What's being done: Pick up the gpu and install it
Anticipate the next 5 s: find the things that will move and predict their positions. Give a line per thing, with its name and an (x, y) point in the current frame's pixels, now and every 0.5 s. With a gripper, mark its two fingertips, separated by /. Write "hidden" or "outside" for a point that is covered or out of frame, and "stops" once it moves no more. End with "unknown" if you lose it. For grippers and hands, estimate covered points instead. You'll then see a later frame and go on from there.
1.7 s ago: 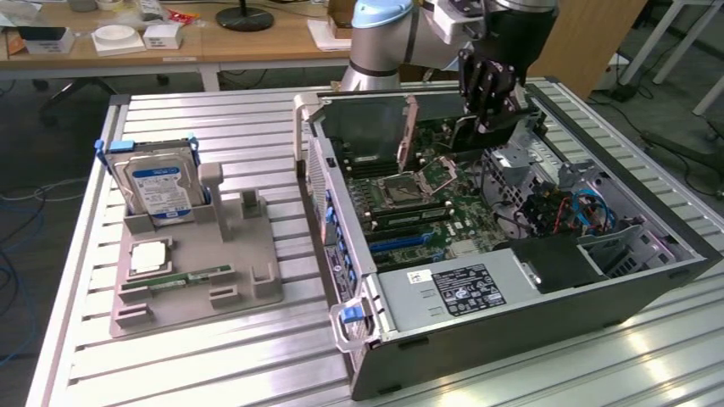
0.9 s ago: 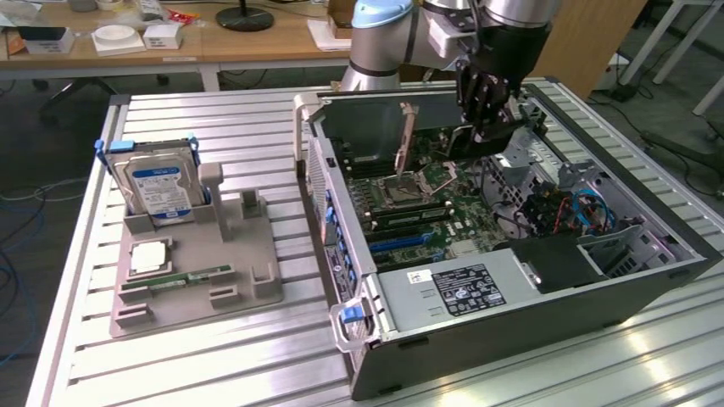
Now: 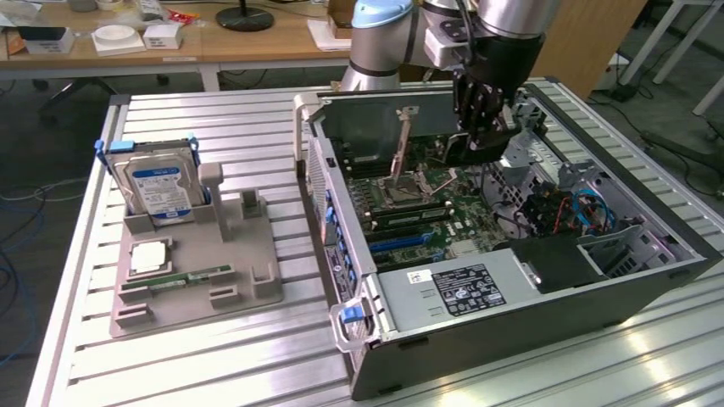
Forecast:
graphics card with metal bracket: (455, 148) (450, 151) (446, 154) (441, 157) (431, 161) (431, 168) (428, 173) (424, 176) (423, 180) (422, 185) (420, 191)
gripper: (462, 149)/(467, 158) (457, 152)/(462, 160) (453, 154)/(458, 162) (447, 156)/(452, 165) (439, 160)/(444, 168) (443, 167)/(448, 176) (438, 172)/(443, 181) (434, 175)/(439, 184) (433, 180)/(437, 189) (432, 185)/(437, 194) (430, 190)/(435, 199)

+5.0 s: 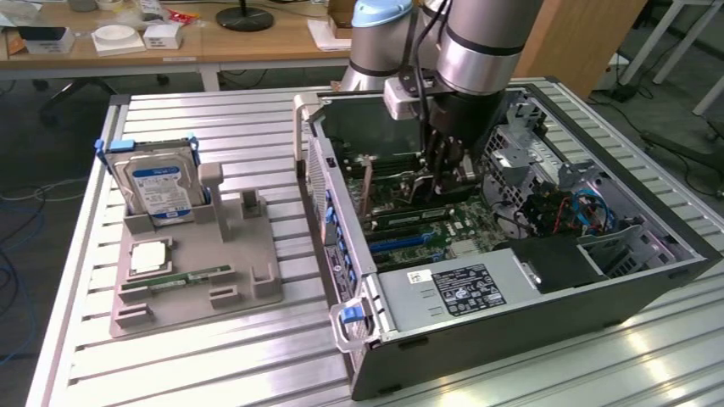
graphics card with metal bracket: (420, 191) (418, 195) (417, 199) (414, 203) (412, 207) (410, 211) (409, 214) (408, 217) stops
gripper: (430, 190)/(435, 199) (427, 194)/(431, 203) (428, 199)/(433, 208) (425, 201)/(429, 210) (423, 205)/(427, 214) (419, 210)/(423, 219) (418, 214)/(422, 223) (416, 217)/(420, 226) (413, 219)/(416, 229) stops

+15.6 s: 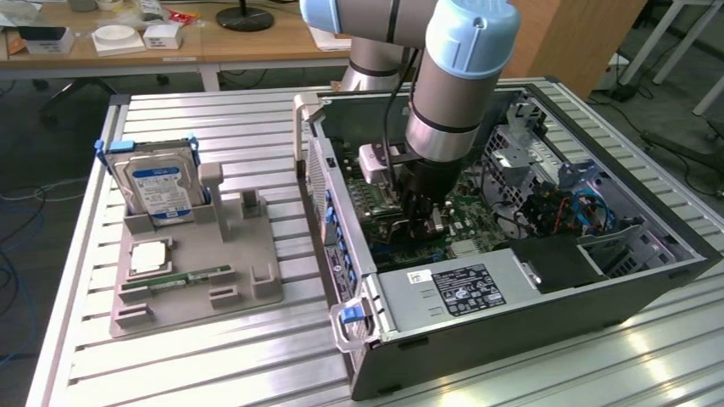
gripper: (406, 232)/(410, 241) (406, 232)/(410, 241) (406, 232)/(410, 241) (406, 232)/(410, 241) (405, 232)/(409, 241) (406, 228)/(411, 241) (408, 221)/(414, 235) (410, 215)/(416, 228) (412, 208)/(418, 221) stops

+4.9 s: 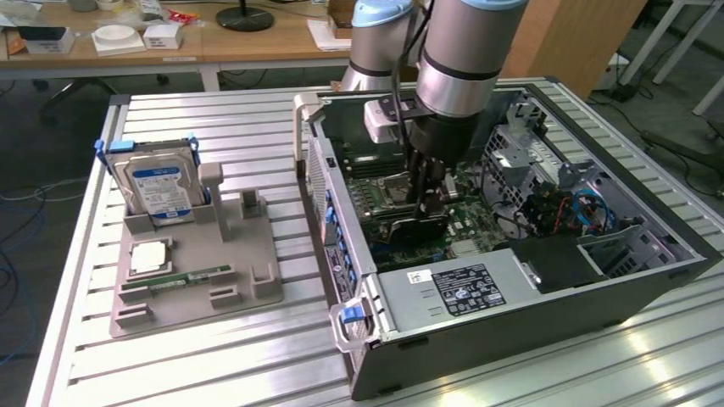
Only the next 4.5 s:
gripper: (414, 203)/(420, 217) (414, 208)/(416, 213) (410, 210)/(411, 210) (404, 210)/(404, 210) (396, 210)/(397, 210) (391, 210)/(391, 210) (385, 211)/(386, 211) stops

